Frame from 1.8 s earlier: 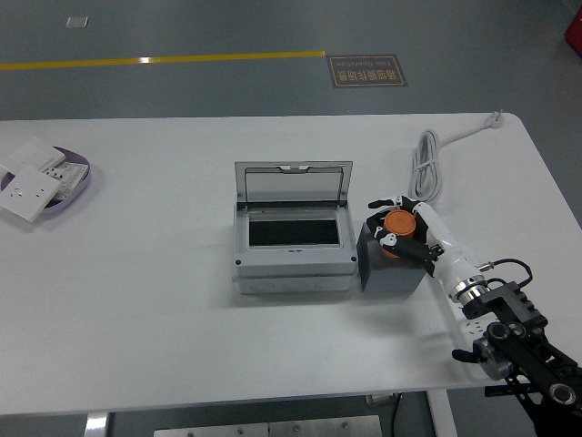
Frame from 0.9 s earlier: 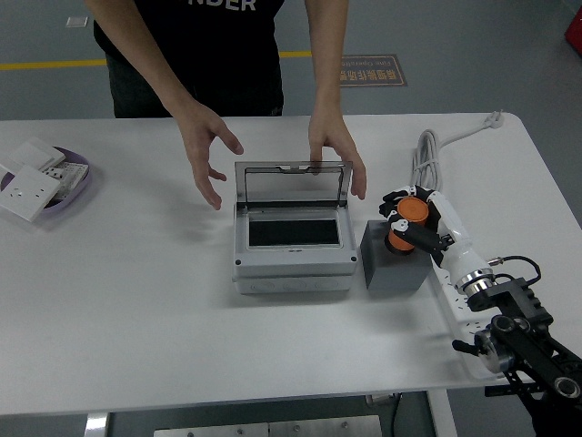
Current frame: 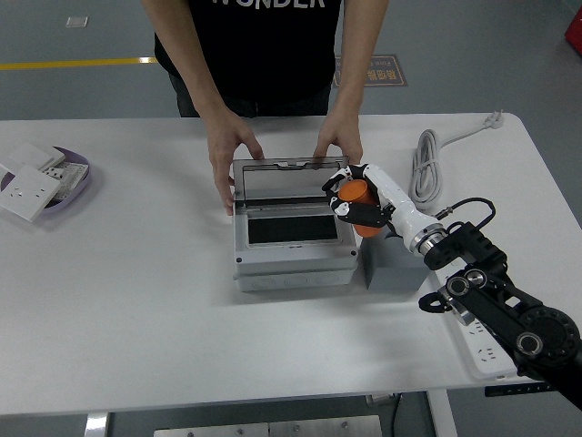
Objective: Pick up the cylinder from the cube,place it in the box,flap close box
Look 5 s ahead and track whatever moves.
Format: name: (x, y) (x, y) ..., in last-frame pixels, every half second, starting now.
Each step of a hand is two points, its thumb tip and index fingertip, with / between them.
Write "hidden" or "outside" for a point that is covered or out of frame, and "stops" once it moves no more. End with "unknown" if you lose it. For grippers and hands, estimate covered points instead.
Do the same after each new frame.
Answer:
orange cylinder: (361, 208) (356, 204) (351, 201) (334, 199) (324, 199) (322, 199) (290, 213) (266, 224) stops
black and white robot hand: (331, 200)/(323, 188) (324, 205)/(316, 194) (317, 209)/(309, 200) (301, 207)/(292, 199) (290, 207)/(281, 199) (286, 207)/(275, 192) (283, 214)/(272, 186) (284, 198)/(275, 163) (298, 157)/(294, 120) (297, 163)/(294, 131) (294, 175)/(290, 145)

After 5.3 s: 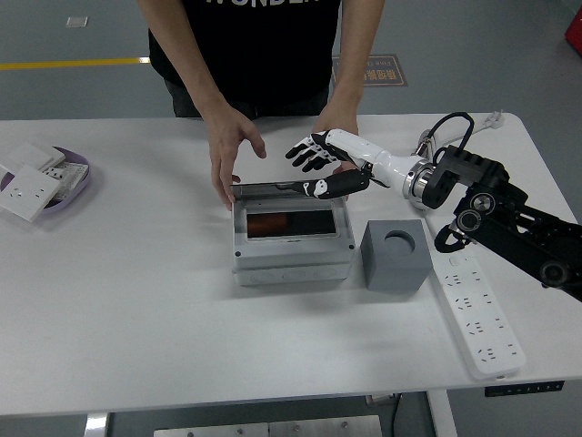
transparent hinged box lid: (288, 190) (291, 218) stops
black and white robot hand: (291, 187)/(286, 157) (290, 202)/(282, 174) (319, 172)/(301, 147) (432, 125)/(426, 95) (456, 158)/(450, 130) (464, 171)/(460, 144) (474, 166)/(470, 137) (486, 158)/(486, 128) (492, 154)/(493, 123) (487, 153)/(488, 121) (478, 147)/(479, 114)
human hand on the left: (264, 157)/(230, 208) (250, 167)/(217, 206) (123, 94)/(111, 119) outside outside outside outside outside outside outside outside
human hand on the right: (314, 155)/(346, 198) (320, 164)/(355, 191) (242, 113)/(255, 129) outside outside outside outside outside outside outside outside

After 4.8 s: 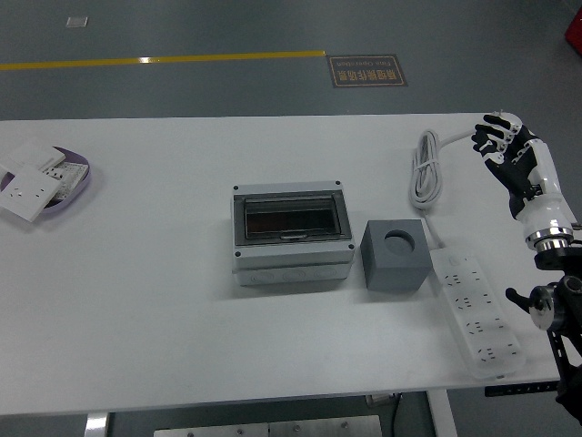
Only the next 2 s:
black and white robot hand: (482, 150)/(483, 117) (471, 141)/(472, 108) (471, 146)/(471, 114) (476, 146)/(476, 114) (468, 147)/(468, 115)

